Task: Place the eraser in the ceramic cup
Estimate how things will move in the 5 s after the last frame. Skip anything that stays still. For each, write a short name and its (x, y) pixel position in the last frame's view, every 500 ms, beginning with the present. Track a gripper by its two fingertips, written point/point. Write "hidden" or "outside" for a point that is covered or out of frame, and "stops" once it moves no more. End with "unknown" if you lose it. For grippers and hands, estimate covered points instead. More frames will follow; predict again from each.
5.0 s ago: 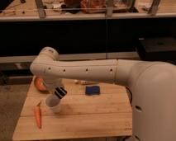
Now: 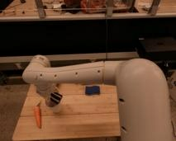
black and white striped eraser: (50, 95) (50, 96) (49, 96) (49, 96) (48, 96) (47, 97) (47, 97) (47, 97) stops
robot's right gripper: (51, 97)/(50, 98) (51, 97)/(50, 98) (50, 97)/(49, 98) (52, 95)/(47, 101) (52, 95)/(47, 101) (53, 93)/(45, 103) (53, 93)/(45, 102) (53, 92)/(45, 102) (53, 92)/(45, 102) (53, 92)/(46, 101) (51, 95)/(50, 97)

